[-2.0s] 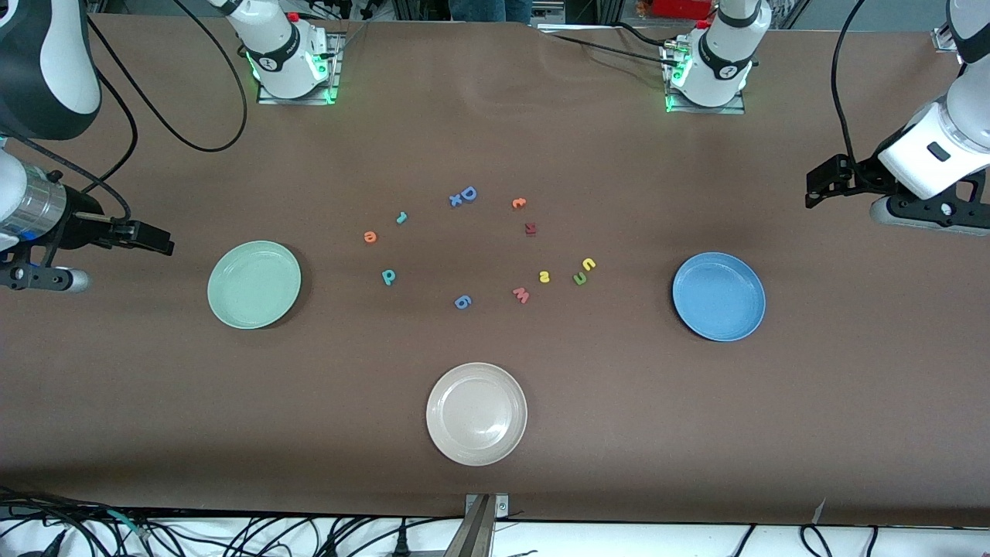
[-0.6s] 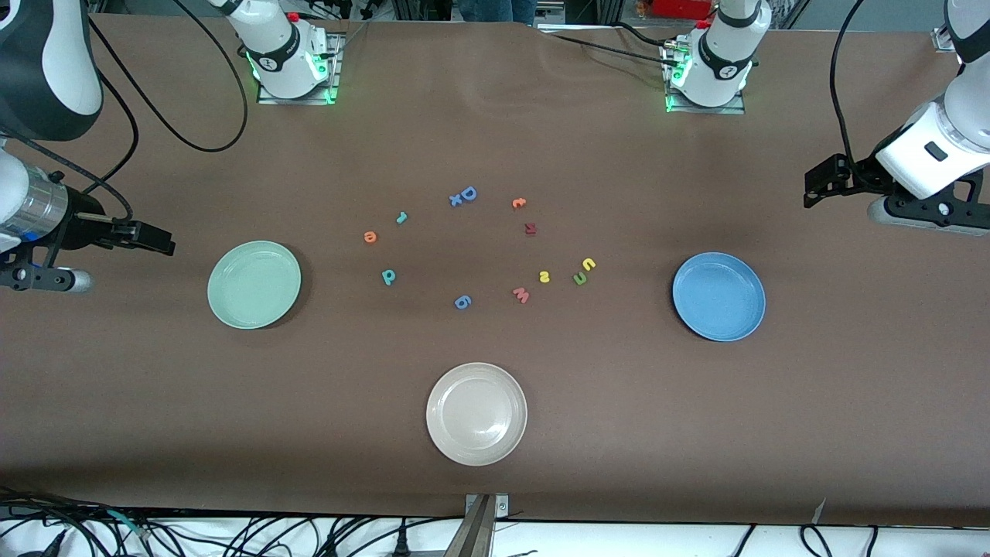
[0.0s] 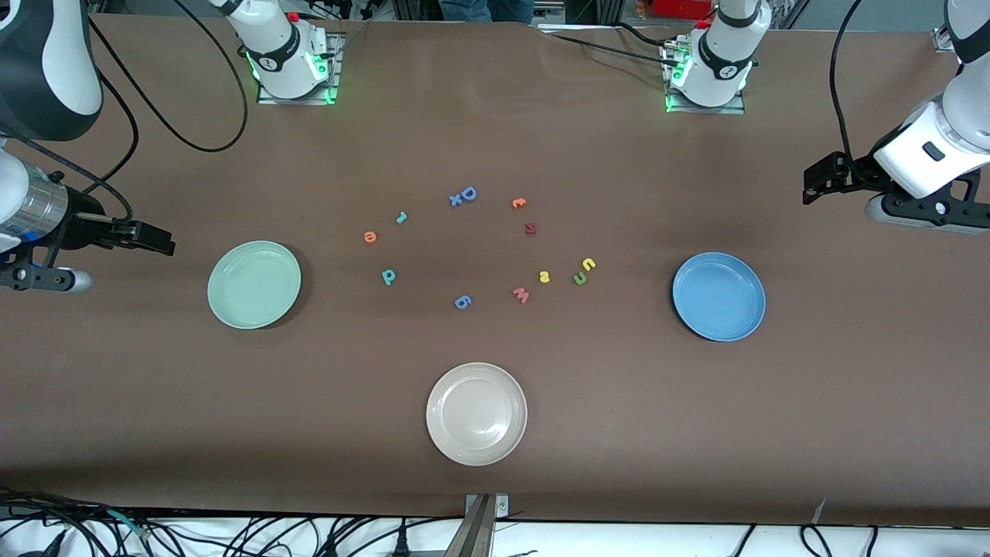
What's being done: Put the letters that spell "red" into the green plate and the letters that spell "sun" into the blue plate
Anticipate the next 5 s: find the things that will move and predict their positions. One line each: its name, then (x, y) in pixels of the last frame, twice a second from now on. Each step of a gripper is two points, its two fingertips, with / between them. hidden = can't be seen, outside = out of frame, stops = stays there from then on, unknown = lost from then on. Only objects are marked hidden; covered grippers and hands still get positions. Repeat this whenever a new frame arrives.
robot's left gripper: (806, 198)/(866, 206) (810, 198)/(870, 206) (807, 199)/(867, 207) (812, 180)/(874, 188) (814, 173)/(877, 182) (833, 173)/(899, 180) (843, 173)/(909, 180) (823, 192)/(885, 199) (771, 214)/(829, 226) (638, 246)/(688, 260) (568, 264)/(610, 273)
robot's right gripper: (116, 244)/(171, 249) (116, 244)/(171, 249) (116, 244)/(171, 249) (120, 250)/(174, 256) (131, 228)/(183, 232) (117, 203)/(172, 208) (115, 203)/(170, 208) (109, 198)/(164, 205) stops

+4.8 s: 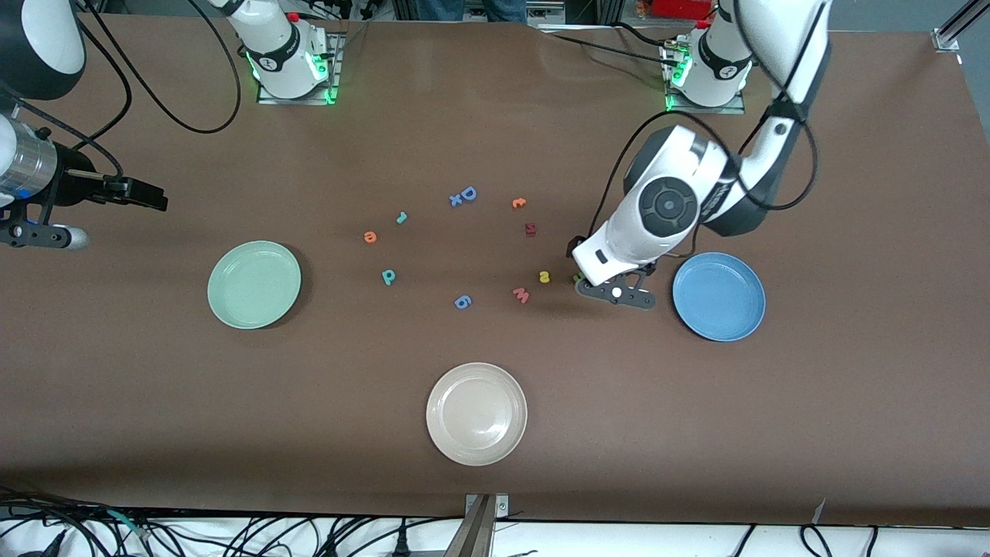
green letter u: (580, 278) hidden hidden hidden hidden hidden (721, 325) stops
robot's left gripper: (580, 259)/(624, 269) (560, 274)/(598, 283) (560, 272)/(587, 279) (570, 274)/(582, 277) (616, 279)/(630, 283) (708, 312)/(722, 317) (677, 301)/(711, 316) (586, 258)/(628, 265) (558, 257)/(597, 260) (568, 260)/(602, 265) (577, 263)/(591, 264)
robot's right gripper: (109, 199)/(163, 205) (109, 199)/(163, 205) (109, 199)/(163, 205) (110, 199)/(165, 205) (112, 200)/(166, 206) (119, 202)/(172, 207) (126, 205)/(178, 211) (183, 231)/(234, 238) (259, 264)/(306, 268) (314, 282)/(357, 286) (335, 282)/(376, 285)

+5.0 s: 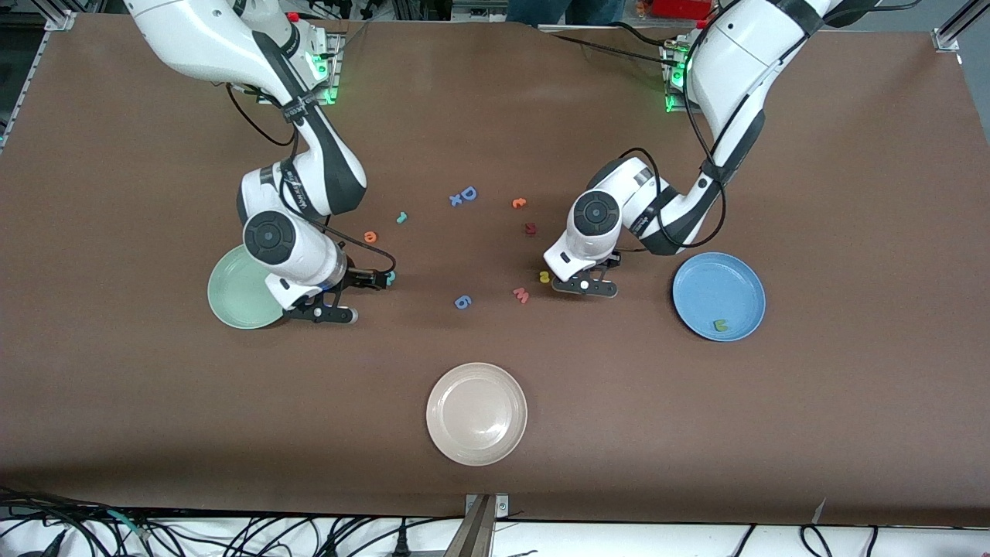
orange letter e: (370, 237) (370, 237) (370, 237) (370, 237) (369, 237) (368, 237) hidden hidden hidden (249, 308) (249, 310)
robot's left gripper: (577, 263)/(591, 264) (591, 267)/(604, 269) (667, 295)/(681, 298) (699, 300)/(719, 304) (653, 290)/(695, 300) (568, 265)/(610, 270) (530, 269)/(570, 271) (535, 275)/(565, 278) (544, 278)/(553, 278) (571, 288)/(581, 288) (663, 307)/(673, 309)
robot's right gripper: (335, 282)/(376, 285) (349, 252)/(387, 254) (349, 236)/(385, 238) (352, 234)/(380, 236) (359, 236)/(375, 237) (363, 237)/(374, 237) (351, 245)/(362, 246) (277, 261)/(289, 262) (237, 274)/(257, 275) (252, 277)/(293, 281) (322, 293)/(359, 304)

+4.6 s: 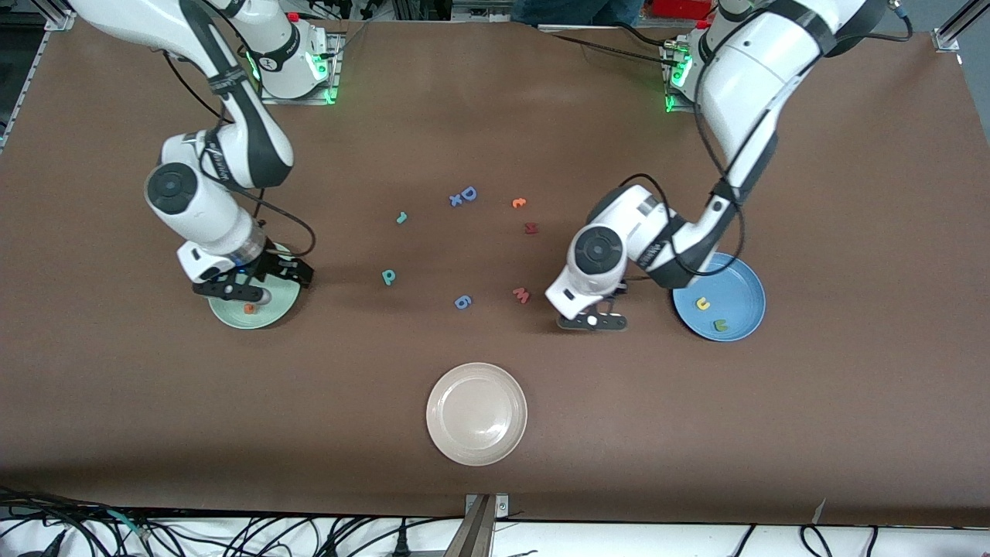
teal letter d: (388, 277) hidden hidden hidden hidden hidden hidden hidden hidden (283, 294) (283, 294)
robot's left gripper: (587, 292)/(597, 292) (680, 310)/(690, 313) (699, 298)/(708, 301) (714, 282)/(730, 286) (704, 282)/(748, 293) (737, 254)/(795, 264) (794, 245)/(859, 248) (808, 194)/(871, 197) (797, 185)/(859, 193) stops
robot's right gripper: (266, 279)/(306, 284) (334, 294)/(371, 305) (367, 286)/(401, 299) (373, 277)/(405, 290) (377, 276)/(397, 285) (382, 278)/(393, 282) (305, 281)/(318, 285) (233, 280)/(246, 283) (226, 276)/(264, 283) (295, 263)/(330, 279) (342, 252)/(371, 272)

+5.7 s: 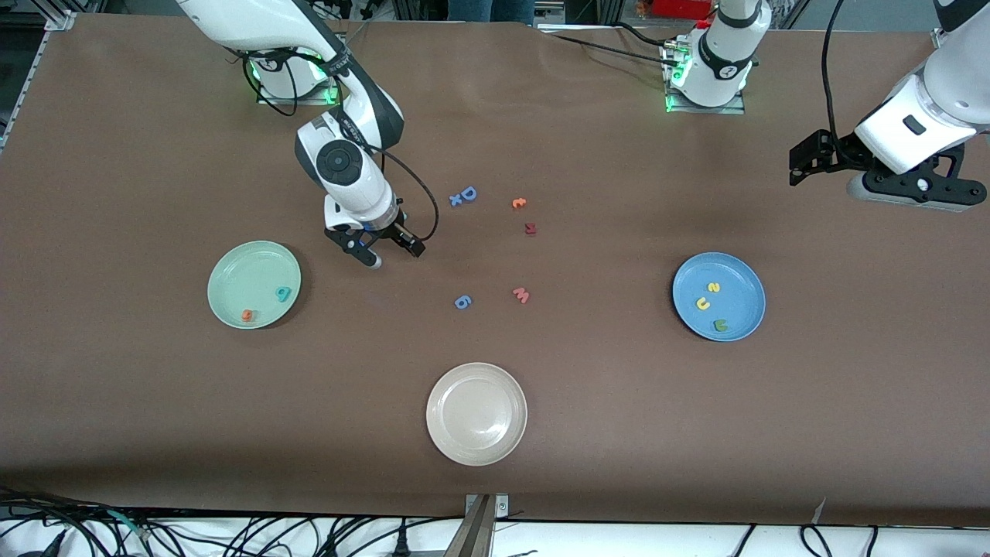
robot's right gripper: (387, 232)/(415, 251) (390, 217)/(417, 234) (395, 209)/(419, 224) (395, 209)/(417, 223) (397, 212)/(414, 221) (398, 215)/(408, 221) (399, 217)/(405, 220) (381, 224)/(387, 228) (323, 237)/(330, 240) (253, 252)/(261, 253) (232, 259)/(256, 263)

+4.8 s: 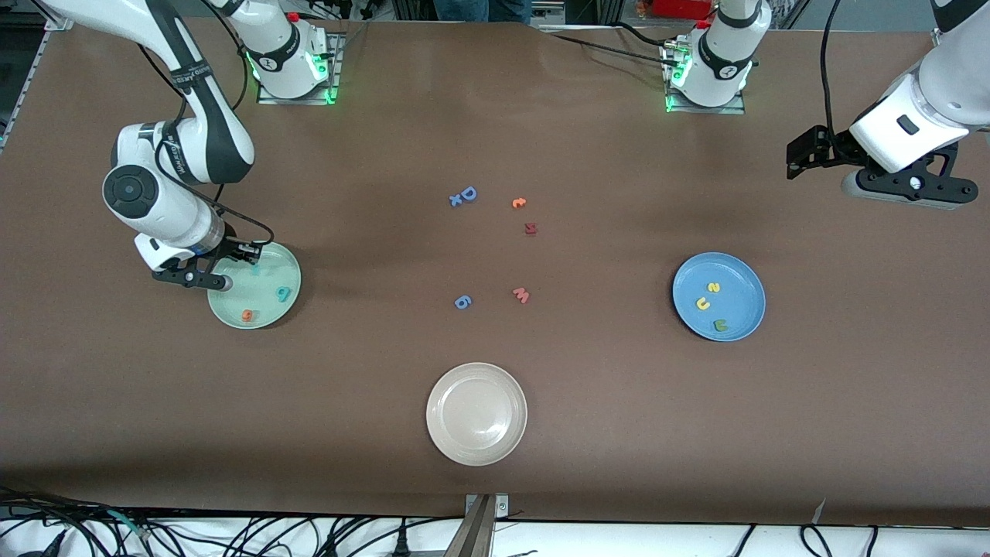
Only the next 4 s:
robot's right gripper: (238, 258)/(252, 260) (218, 260)/(260, 268) (217, 255)/(260, 267) (181, 226)/(229, 241) (122, 183)/(176, 195) (87, 162)/(146, 176) (79, 166)/(137, 180) (93, 172)/(150, 184) (102, 179)/(158, 190)

